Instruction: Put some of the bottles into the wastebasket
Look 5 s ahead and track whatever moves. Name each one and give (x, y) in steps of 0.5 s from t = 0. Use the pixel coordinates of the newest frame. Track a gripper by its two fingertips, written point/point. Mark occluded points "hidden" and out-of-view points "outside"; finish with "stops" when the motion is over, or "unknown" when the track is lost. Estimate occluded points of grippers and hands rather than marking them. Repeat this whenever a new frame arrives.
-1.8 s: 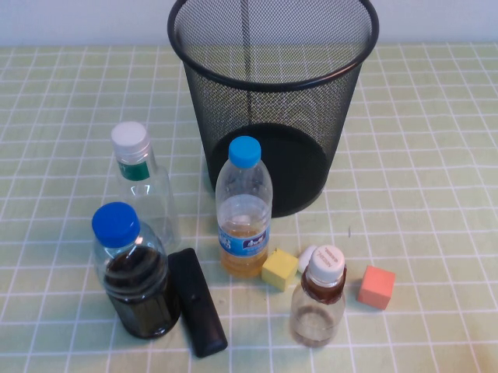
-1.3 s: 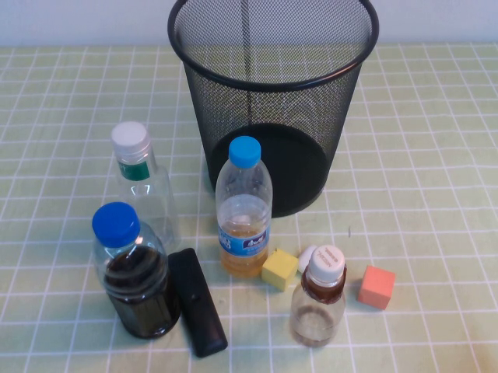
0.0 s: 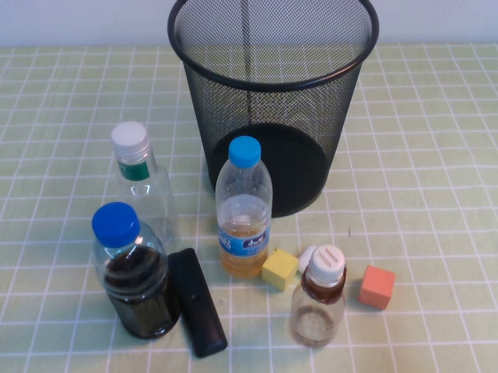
small clear bottle with brown neck label: (318, 297) (318, 297) (318, 297) (318, 297) (318, 297) (321, 293) (355, 263) (415, 167) (475, 71) (355, 16) (296, 41)
robot's right gripper: outside outside (422, 231)/(422, 231) (364, 286)/(406, 242) (295, 239)/(339, 204) (299, 229)/(310, 222) (357, 170)/(357, 170) (442, 189)/(442, 189) outside outside outside

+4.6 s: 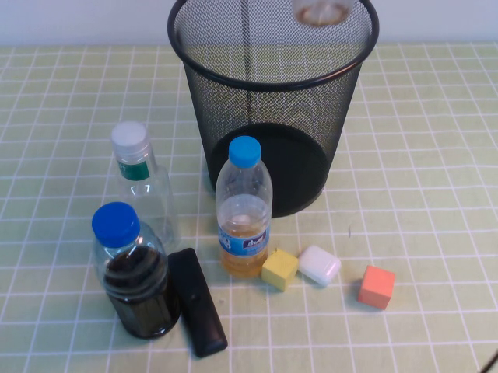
small clear bottle with brown neck label: (321, 8) (290, 50) (279, 94) (274, 131) (278, 147) (275, 151) (272, 154) stops

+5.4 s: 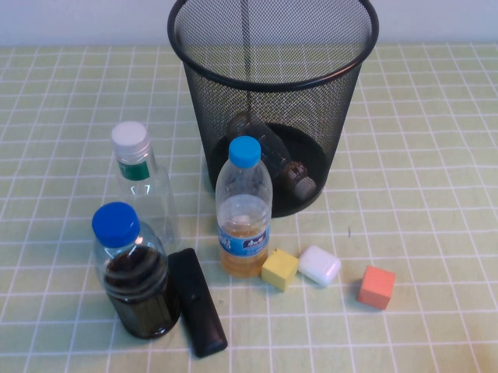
clear bottle with green neck label: (146, 189) (146, 189) (146, 189) (146, 189) (146, 189) (146, 189) (146, 189) (145, 189) (137, 178) (82, 126) (89, 25)
robot's left gripper: outside outside outside (98, 158)/(98, 158) (94, 121)/(99, 124) (111, 112)/(145, 127) (128, 117)/(161, 125) (134, 131)/(167, 143) (139, 130)/(161, 138) (81, 41)/(109, 54) outside

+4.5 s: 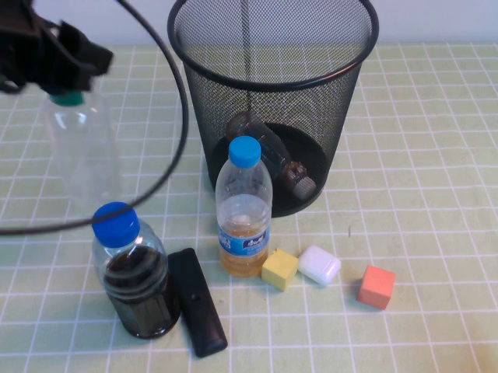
clear bottle with green neck label: (82, 126) (89, 25) hidden hidden (247, 131) (250, 131) (248, 132) stops
robot's left gripper: (81, 41)/(109, 54) outside outside outside/(299, 5) (262, 6)/(294, 14) outside outside outside (7, 272)/(7, 272) outside outside

